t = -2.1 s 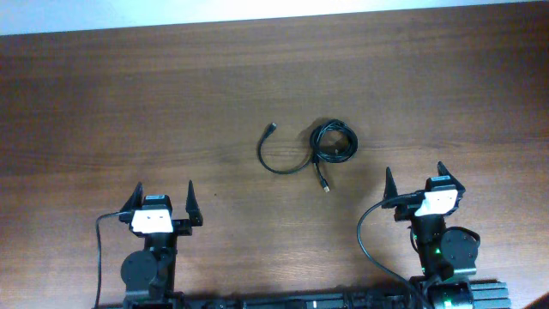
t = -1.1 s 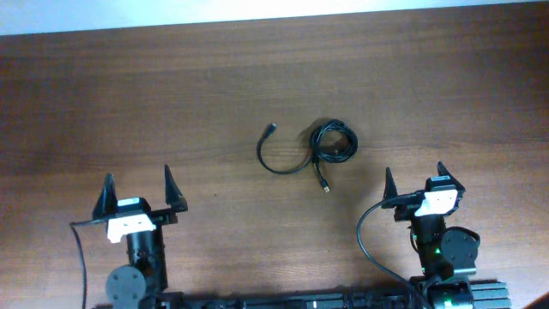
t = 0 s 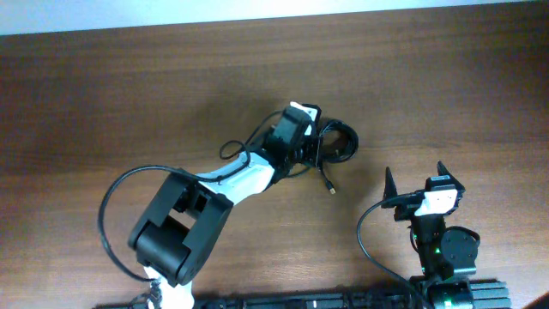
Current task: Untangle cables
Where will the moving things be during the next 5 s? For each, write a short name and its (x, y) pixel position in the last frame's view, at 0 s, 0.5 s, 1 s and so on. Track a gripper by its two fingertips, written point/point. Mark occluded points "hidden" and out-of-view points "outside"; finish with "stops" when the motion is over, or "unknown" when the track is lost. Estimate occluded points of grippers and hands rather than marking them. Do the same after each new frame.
black cable with gold plug: (332, 146) (316, 155) (302, 161) (268, 162) (267, 163) (263, 176) (282, 176) (286, 181) (279, 183) (277, 178) (252, 159)
black cable with small plugs: (334, 142) (318, 151) (303, 159) (268, 158) (268, 160) (265, 173) (284, 173) (289, 179) (281, 182) (278, 177) (252, 159)
black cable with large plugs: (311, 149) (297, 159) (283, 165) (250, 173) (250, 171) (252, 176) (269, 174) (273, 177) (266, 180) (265, 175) (247, 160)
robot's left gripper: (319, 142)/(319, 142) (260, 149)/(299, 143) (272, 148)/(273, 148) (234, 158)/(257, 159) (248, 170)/(248, 170) (246, 166)/(246, 166) (264, 158)/(264, 158) (274, 169)/(274, 169) (264, 168)/(264, 168) (272, 165)/(272, 165) (212, 150)/(212, 150)
robot's right gripper: (389, 168)/(435, 163) (389, 168)/(435, 163) (389, 168)/(435, 163) (389, 168)/(435, 163) (389, 168)/(435, 163) (389, 168)/(435, 163) (368, 176)/(399, 170) (318, 152)/(329, 142) (309, 143)/(315, 139) (298, 165)/(300, 162) (347, 135)/(348, 136)

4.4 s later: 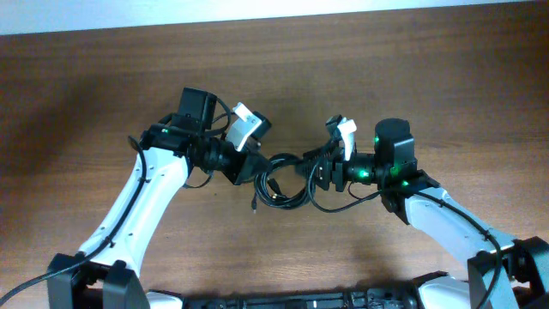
black cable with gold plug: (282, 182) (256, 162) (249, 155) (258, 156) (270, 179) (268, 173) (268, 160) (242, 148) (215, 145) (208, 146) (220, 144)
black cable with small plugs: (284, 181) (256, 161) (249, 155) (259, 157) (272, 180) (270, 174) (270, 161) (247, 154) (228, 157) (228, 160) (234, 156)
black cable with large plugs: (269, 179) (250, 163) (243, 159) (252, 161) (265, 182) (264, 177) (264, 166) (245, 158) (228, 160) (227, 163) (233, 159)
robot's left gripper: (270, 165)/(270, 165) (238, 154)/(238, 154) (195, 155)/(234, 140) (222, 181)/(251, 155) (215, 169)/(254, 178) (249, 182)/(261, 174) (257, 156)/(257, 156) (243, 142)/(243, 142) (204, 180)/(232, 152) (216, 189)/(220, 182) (225, 152)/(225, 152)
robot's right gripper: (295, 168)/(303, 157) (336, 136)/(337, 136) (325, 143)/(339, 154) (341, 145)/(359, 163) (344, 146)/(364, 165) (335, 154)/(358, 168) (314, 157)/(332, 174) (311, 155)/(322, 161) (310, 163)/(329, 167) (311, 167)/(330, 171) (286, 168)/(307, 169)

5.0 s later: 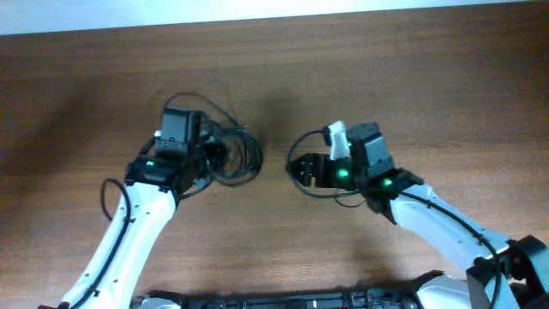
black cable with gold plug: (220, 144) (223, 142) (223, 142) (228, 138) (240, 124) (245, 118) (220, 108) (176, 94) (116, 128) (10, 139) (17, 127)
black cable with small plugs: (234, 156) (238, 157) (238, 157) (238, 149) (249, 142) (258, 144) (280, 143) (311, 140) (301, 148) stops
black cable with large plugs: (233, 159) (238, 160) (238, 160) (238, 153) (249, 146) (258, 148) (291, 151) (339, 153) (332, 159) stops
robot's left gripper: (225, 152)/(225, 152) (210, 169)/(236, 137) (234, 139)/(242, 129) (228, 114)/(228, 114) (251, 108)/(251, 108) (258, 91)/(258, 91) (261, 70)/(261, 70) (153, 69)/(153, 69) (151, 87)/(151, 87) (7, 65)/(7, 65) (51, 123)/(78, 94)
robot's right gripper: (286, 168)/(307, 169) (291, 174)/(316, 177) (293, 174)/(318, 177) (281, 171)/(307, 174) (257, 150)/(274, 142) (267, 141)/(285, 152) (236, 138)/(256, 146) (376, 143)/(376, 143) (315, 148)/(341, 142) (301, 168)/(332, 158) (301, 169)/(333, 159)

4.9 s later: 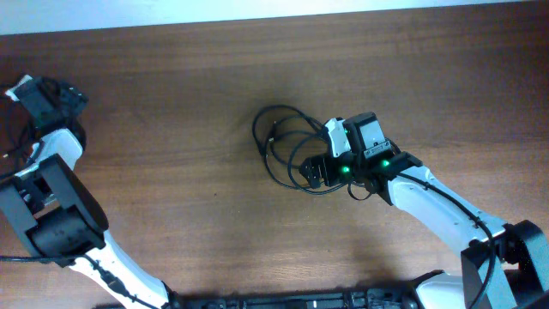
black cable with gold plug: (17, 127) hidden hidden (36, 123) stops
black cable with small plugs: (298, 148) (298, 148) (300, 148) (302, 148) (287, 111) (242, 74) (180, 51) (171, 44) (112, 67) (101, 75) (101, 75)
black cable with large plugs: (329, 159) (329, 159) (331, 159) (333, 159) (315, 143) (280, 126) (232, 120) (223, 125) (223, 125) (223, 125) (219, 127)
robot's left gripper: (48, 109)/(67, 87) (103, 61)/(136, 38) (207, 146)/(239, 132) (283, 187)/(298, 172) (271, 106)/(271, 106) (247, 63)/(247, 63) (216, 34)/(216, 34) outside (74, 55)/(74, 55) (172, 75)/(205, 68) (236, 119)/(248, 130)
robot's right gripper: (301, 169)/(333, 159) (301, 169)/(333, 159) (349, 119)/(380, 119) (344, 137)/(370, 139) (349, 155)/(380, 165) (324, 157)/(324, 157) (293, 170)/(315, 155) (298, 181)/(322, 169) stops

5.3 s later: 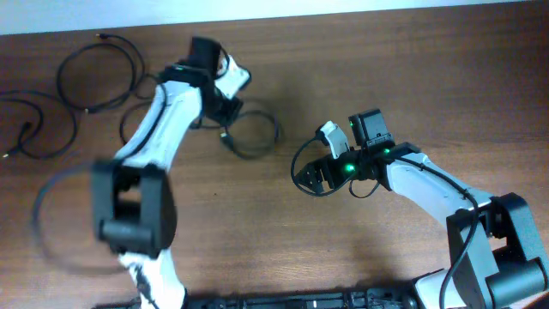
black cable with large plugs: (214, 129) (142, 144) (152, 163) (156, 166) (157, 164) (150, 168) (111, 189) (73, 210) stops
robot's left gripper: (233, 119)/(233, 119) outside (109, 142)/(109, 142) (206, 127)/(206, 127) (100, 169)/(137, 148) (134, 193)/(134, 193) (65, 207)/(76, 166) (118, 73)/(176, 81) (135, 234)/(192, 245) outside (119, 185)/(175, 184)

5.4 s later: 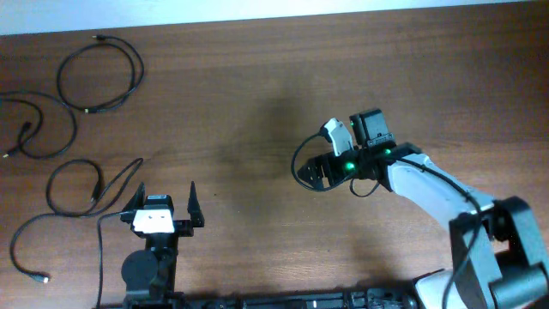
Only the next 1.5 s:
robot's right gripper: (299, 174)/(327, 164) (365, 136)/(412, 117) (382, 171)/(428, 160) (384, 170)/(430, 161)

